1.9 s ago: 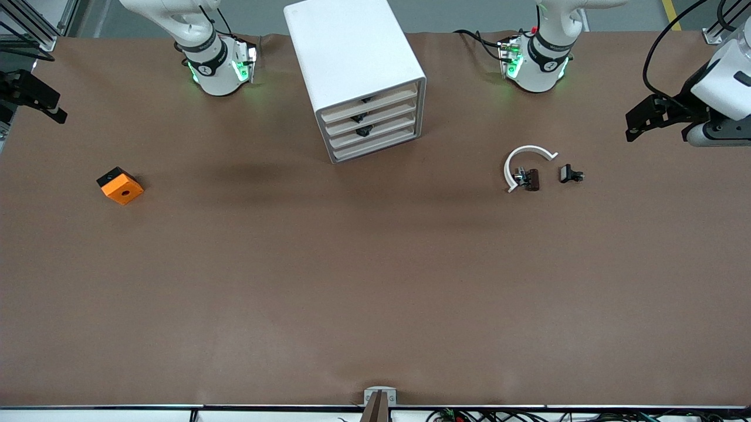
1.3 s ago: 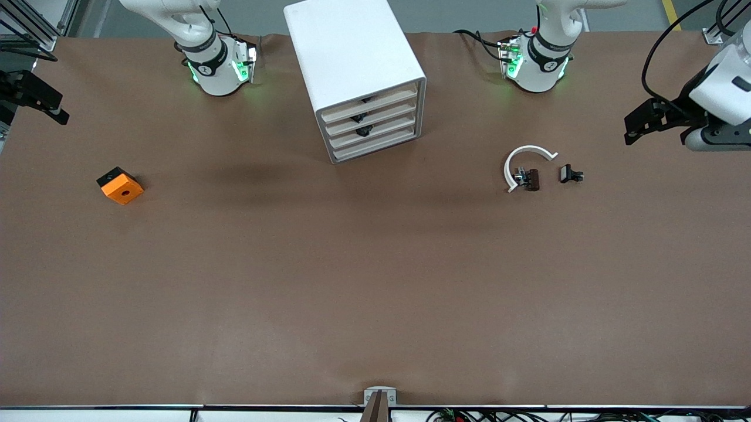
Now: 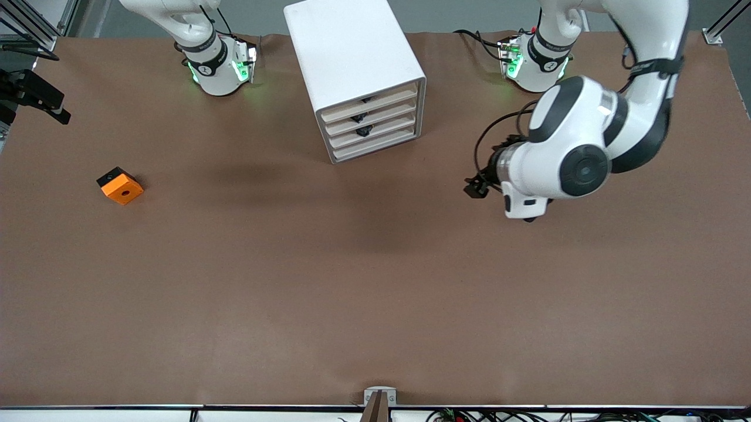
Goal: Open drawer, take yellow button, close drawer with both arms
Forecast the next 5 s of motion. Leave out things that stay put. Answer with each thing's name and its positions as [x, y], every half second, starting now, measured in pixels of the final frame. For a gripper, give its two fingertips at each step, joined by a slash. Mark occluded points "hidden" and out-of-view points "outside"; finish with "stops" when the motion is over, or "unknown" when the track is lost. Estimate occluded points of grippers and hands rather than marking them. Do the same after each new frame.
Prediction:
white top drawer: [357, 61] [357, 61] [357, 61] [357, 61] [357, 61] [357, 61] [358, 63] [366, 89] [372, 105] stops
robot's left gripper: [468, 181]/[493, 151] [425, 170]/[436, 136] [406, 161]/[409, 130] [387, 148]/[388, 119] [378, 123]/[379, 103] [374, 111]/[374, 99] [374, 107]/[374, 103] [385, 131]/[385, 126] [391, 146]/[391, 141] [398, 176]/[396, 150] [431, 208]/[428, 174]
robot's right gripper: [15, 119]/[66, 120] [15, 119]/[66, 120] [14, 119]/[65, 120] [14, 118]/[65, 120] [14, 118]/[65, 120] [14, 118]/[65, 120] [17, 124]/[67, 125] [60, 168]/[106, 168] [100, 166]/[141, 172] [192, 142]/[229, 158] [289, 106]/[322, 128]

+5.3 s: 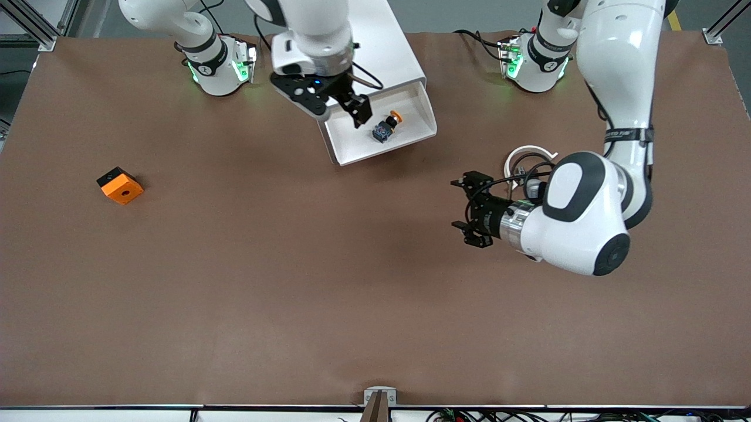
white top drawer: [373, 108] [373, 108] [373, 108] [373, 108] [373, 108] [373, 108] [373, 108] [373, 108] [373, 108] [370, 98] [364, 83]
yellow button with black base: [386, 127] [386, 127] [386, 127] [386, 127] [386, 128] [351, 147] [283, 177] [229, 198] [175, 218] [158, 230] [159, 238]
robot's left gripper: [453, 221]/[451, 183] [479, 237]/[488, 198] [487, 239]/[509, 206] [493, 232]/[522, 204] [472, 234]/[504, 209] [459, 232]/[494, 212] [421, 214]/[456, 201] [396, 188]/[430, 179] [381, 167]/[415, 160] [369, 151]/[403, 145] [362, 134]/[395, 130]
robot's right gripper: [325, 103]/[356, 125] [360, 114]/[388, 135] [369, 117]/[394, 139] [371, 120]/[394, 141] [378, 126]/[389, 136] [348, 145]/[361, 154] [252, 191]/[268, 196] [195, 223]/[210, 225] [155, 232]/[169, 233] [145, 238]/[159, 238] [151, 243]/[165, 243]

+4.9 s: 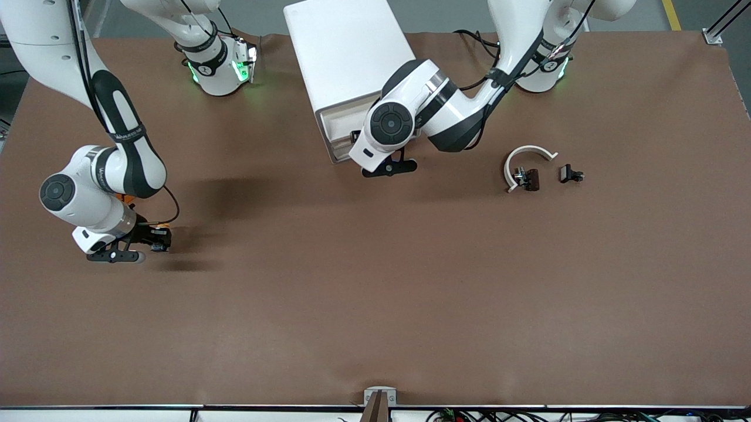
white top drawer: [365, 86] [361, 74] [358, 64] stops
robot's left gripper: [363, 138]/[396, 133] [356, 122]/[388, 117] [354, 119]/[387, 113] [395, 178]/[428, 165] [480, 228]/[514, 213] [548, 233]/[587, 216] [609, 182]/[659, 175] [622, 130]/[672, 127] [614, 116]/[663, 112] [618, 132]/[667, 129] [623, 137]/[672, 133]
robot's right gripper: [153, 243]/[166, 243] [145, 245]/[158, 246] [138, 248]/[159, 249] [109, 241]/[141, 243] [62, 214]/[100, 213] [38, 197]/[82, 193] [8, 172]/[57, 168] [5, 143]/[55, 138] [27, 125]/[75, 121] [26, 121]/[75, 118] [17, 121]/[67, 118]

